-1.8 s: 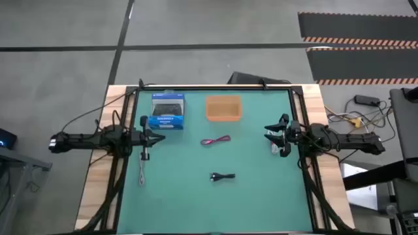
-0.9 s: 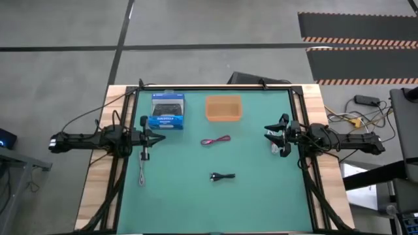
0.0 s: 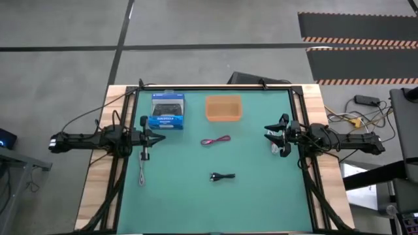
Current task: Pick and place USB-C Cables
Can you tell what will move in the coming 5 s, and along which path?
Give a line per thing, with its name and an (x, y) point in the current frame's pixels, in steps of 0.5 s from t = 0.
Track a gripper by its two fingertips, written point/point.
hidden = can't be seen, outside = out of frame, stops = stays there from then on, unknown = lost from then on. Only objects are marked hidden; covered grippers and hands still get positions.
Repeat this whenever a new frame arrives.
robot's left gripper: (166, 138)/(166, 138) (166, 138)/(166, 138) (166, 138)/(166, 138) (161, 132)/(161, 132) (154, 125)/(154, 125) (162, 116)/(162, 116) (170, 127)/(170, 127) (159, 153)/(159, 153) (147, 164)/(147, 164) (140, 165)/(143, 166) (139, 162)/(145, 163)
robot's right gripper: (264, 136)/(264, 129) (264, 137)/(265, 129) (264, 137)/(265, 129) (265, 136)/(265, 128) (265, 134)/(266, 127) (274, 123)/(275, 118) (285, 115)/(285, 113) (287, 114)/(288, 111) (282, 116)/(283, 114) stops

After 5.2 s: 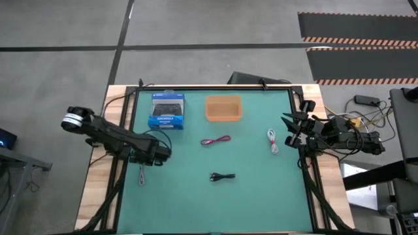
gray coiled cable: (142, 169) (142, 169) (145, 169) (153, 168) (175, 160) (191, 152) (202, 144) (215, 128) (222, 115) (223, 106) (224, 101)
robot's left gripper: (137, 162)/(144, 164) (140, 163)/(144, 164) (144, 164)/(144, 164) (154, 164)/(154, 164) (179, 153)/(180, 153) (197, 148)/(198, 149) (204, 139)/(204, 139) (220, 119)/(220, 119) (235, 110)/(235, 111) (231, 101)/(231, 101) (230, 96)/(230, 97)
robot's right gripper: (281, 117)/(282, 114) (281, 117)/(282, 114) (281, 117)/(282, 115) (280, 118)/(281, 115) (280, 122)/(281, 119) (285, 121)/(285, 120) (288, 119)/(288, 118) stops

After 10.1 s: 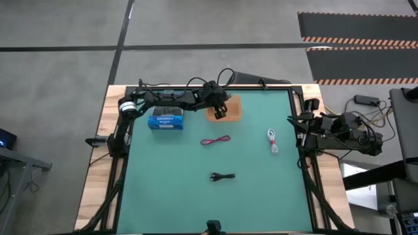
robot's left gripper: (225, 98)/(225, 99) (224, 98)/(225, 99) (224, 98)/(225, 99) (224, 98)/(225, 99) (225, 98)/(225, 99) (224, 98)/(224, 99) (224, 98)/(224, 99) (222, 95)/(223, 99) (224, 95)/(226, 99) (224, 116)/(226, 120) (219, 133)/(220, 138)

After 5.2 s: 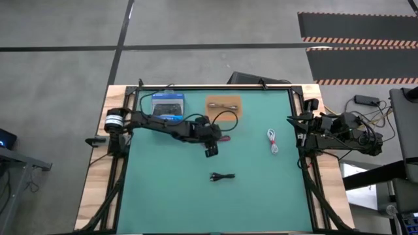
red coiled cable: (216, 140) (216, 140) (216, 140) (216, 140) (216, 139) (226, 135) (227, 125) (225, 115) (223, 104) (227, 98) (232, 94)
robot's left gripper: (215, 135)/(216, 139) (215, 138)/(217, 142) (217, 139)/(218, 143) (217, 141)/(218, 142) (218, 141)/(218, 141) (225, 136)/(226, 137) (234, 116)/(234, 116) (226, 99)/(226, 99) (225, 100)/(225, 100) (225, 100)/(225, 100) (231, 92)/(231, 92)

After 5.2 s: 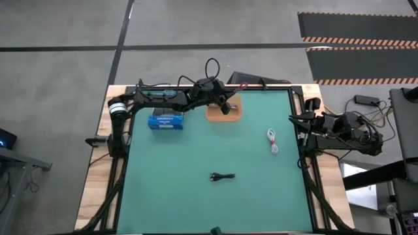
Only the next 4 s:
red coiled cable: (234, 92) (230, 96) (226, 100) (224, 101) stops
robot's left gripper: (234, 91)/(234, 92) (227, 98)/(227, 99) (226, 99)/(227, 100) (225, 101)/(225, 101) stops

